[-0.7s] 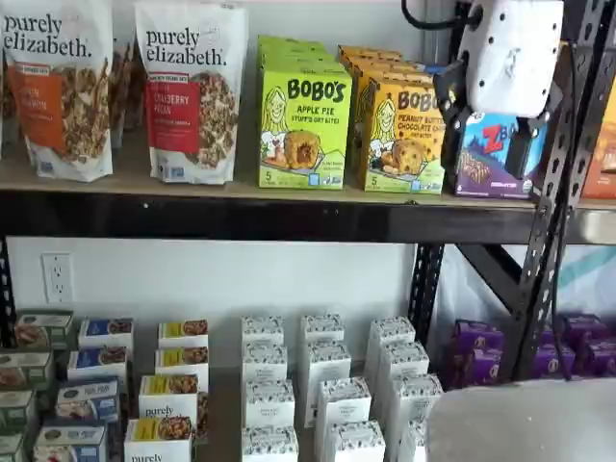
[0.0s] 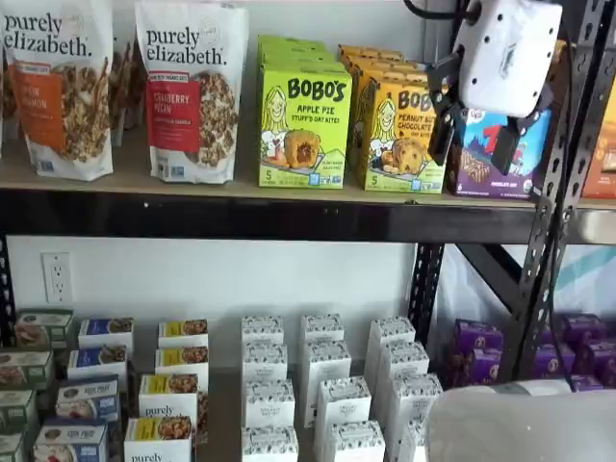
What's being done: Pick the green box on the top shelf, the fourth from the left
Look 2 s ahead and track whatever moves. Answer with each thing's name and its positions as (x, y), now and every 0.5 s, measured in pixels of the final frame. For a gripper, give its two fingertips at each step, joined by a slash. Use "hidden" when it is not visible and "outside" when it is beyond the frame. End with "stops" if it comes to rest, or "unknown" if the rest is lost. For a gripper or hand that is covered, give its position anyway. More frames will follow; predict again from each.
white gripper with black fingers: (439, 164)/(502, 173) (418, 160)/(481, 169) (392, 146)/(454, 152) (363, 129)/(423, 132) (343, 121)/(400, 126)

